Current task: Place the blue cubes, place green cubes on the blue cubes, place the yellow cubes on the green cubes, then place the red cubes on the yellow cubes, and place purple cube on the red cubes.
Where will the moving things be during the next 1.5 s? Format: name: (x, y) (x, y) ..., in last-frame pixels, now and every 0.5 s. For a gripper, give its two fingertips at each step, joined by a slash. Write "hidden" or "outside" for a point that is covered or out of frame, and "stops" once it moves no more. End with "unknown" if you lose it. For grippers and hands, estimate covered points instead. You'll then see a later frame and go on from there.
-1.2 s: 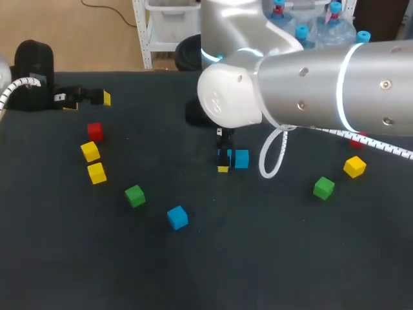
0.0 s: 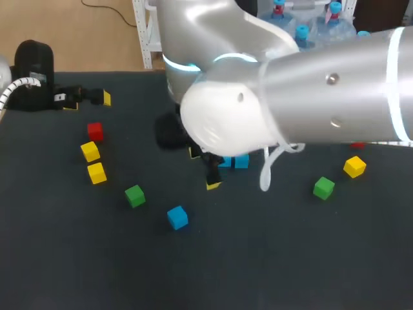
robot's right gripper: (212, 186)/(197, 157) (224, 196)/(210, 163) (265, 181)/(258, 142) (288, 170)/(287, 126)

